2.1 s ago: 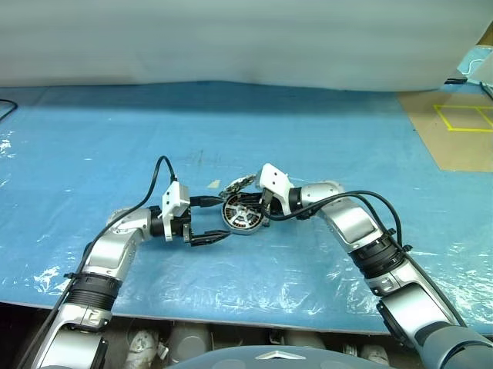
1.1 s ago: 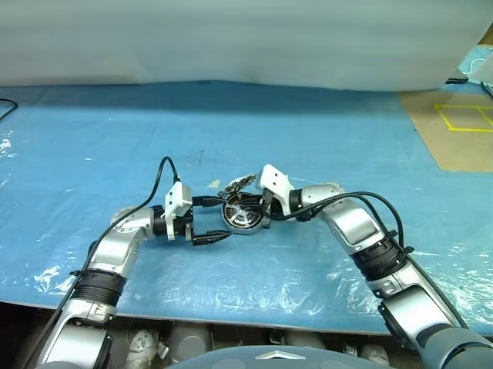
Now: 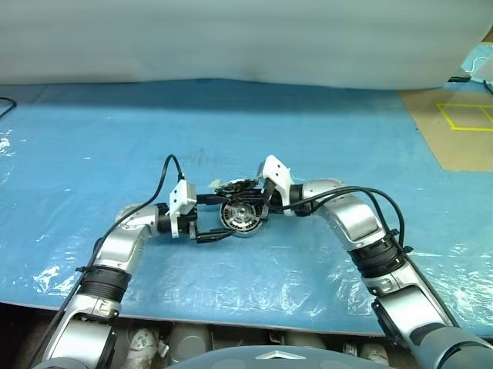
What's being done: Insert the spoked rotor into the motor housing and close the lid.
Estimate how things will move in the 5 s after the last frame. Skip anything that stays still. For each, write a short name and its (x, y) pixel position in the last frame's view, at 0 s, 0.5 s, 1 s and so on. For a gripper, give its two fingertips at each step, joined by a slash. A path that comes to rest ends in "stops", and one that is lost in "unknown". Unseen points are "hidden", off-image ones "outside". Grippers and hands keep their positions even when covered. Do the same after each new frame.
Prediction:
round gray motor lid: (236, 188) (236, 186) (237, 189) (241, 201) (242, 206) (243, 211) stops
left gripper: (230, 199)/(236, 231) (200, 200)/(209, 231) (202, 179)/(212, 209) (204, 179)/(211, 206) (208, 193)/(212, 208) (212, 207)/(213, 210) (213, 209)/(213, 212) stops
right gripper: (233, 195)/(233, 199) (276, 183)/(276, 186) (247, 161)/(247, 164) (232, 191)/(232, 193) (236, 196)/(236, 198) (240, 201)/(240, 203) (243, 192)/(241, 202) (244, 192)/(240, 213) (244, 193)/(239, 222) (241, 196)/(237, 222) (240, 196)/(236, 222)

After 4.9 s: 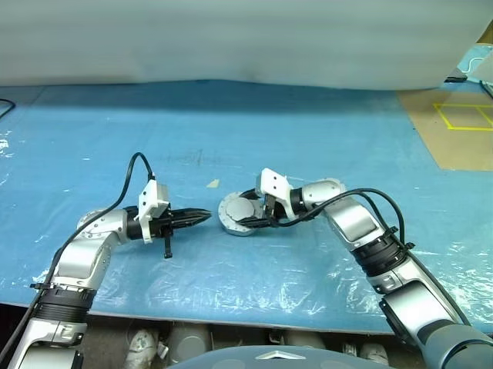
round motor housing: (240, 215) (243, 215) (245, 215) (247, 216) (249, 215) (252, 214) (252, 213) (250, 212) stops
round gray motor lid: (240, 211) (243, 211) (245, 212) (247, 212) (249, 211) (252, 210) stops
left gripper: (212, 212)/(212, 215) (220, 210)/(220, 212) (227, 209)/(227, 212) (232, 210)/(232, 212) (234, 209)/(234, 211) stops
right gripper: (240, 196)/(236, 222) (241, 196)/(237, 221) (243, 196)/(237, 222) (246, 198)/(240, 224) (254, 206)/(252, 223) (261, 214)/(264, 223) (258, 213)/(264, 220) (247, 205)/(255, 214) (257, 201)/(261, 211) (257, 198)/(261, 210) (259, 195)/(262, 208)

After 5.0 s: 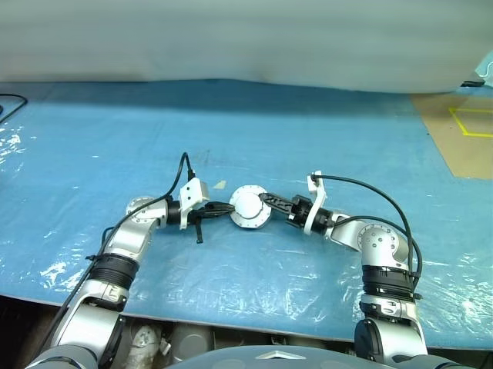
round motor housing: (250, 208) (249, 207) (247, 202) (249, 145) (237, 134) (235, 132) (239, 133) (241, 131) (244, 127) (209, 111) (182, 138)
round gray motor lid: (250, 206) (249, 204) (246, 200) (249, 141) (236, 129) (235, 128) (238, 130) (241, 128) (243, 124) (209, 108) (182, 135)
left gripper: (235, 207)/(235, 209) (218, 173)/(217, 177) (201, 145)/(199, 150) (203, 136)/(201, 145) (212, 141)/(210, 154) (232, 124)/(229, 143) (244, 121)/(240, 140) (247, 118)/(242, 136) (248, 111)/(243, 130) (211, 97)/(209, 115) (187, 126)/(186, 141)
right gripper: (259, 195)/(262, 208) (258, 194)/(261, 206) (257, 189)/(260, 201) (263, 133)/(265, 148) (252, 120)/(254, 137) (251, 117)/(253, 135) (253, 119)/(255, 137) (255, 117)/(258, 135) (258, 114)/(261, 133) (254, 114)/(260, 132) (256, 125)/(260, 135)

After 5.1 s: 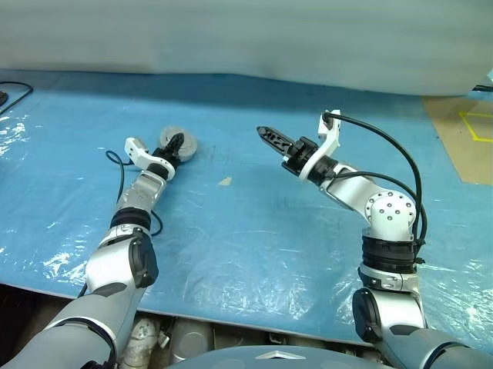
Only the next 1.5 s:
left gripper: (183, 134)/(182, 148) (185, 135)/(184, 154) (167, 120)/(166, 135) (149, 105)/(148, 116)
right gripper: (257, 128)/(260, 136) (255, 131)/(257, 138) (257, 136)/(260, 143) (260, 140)/(264, 148)

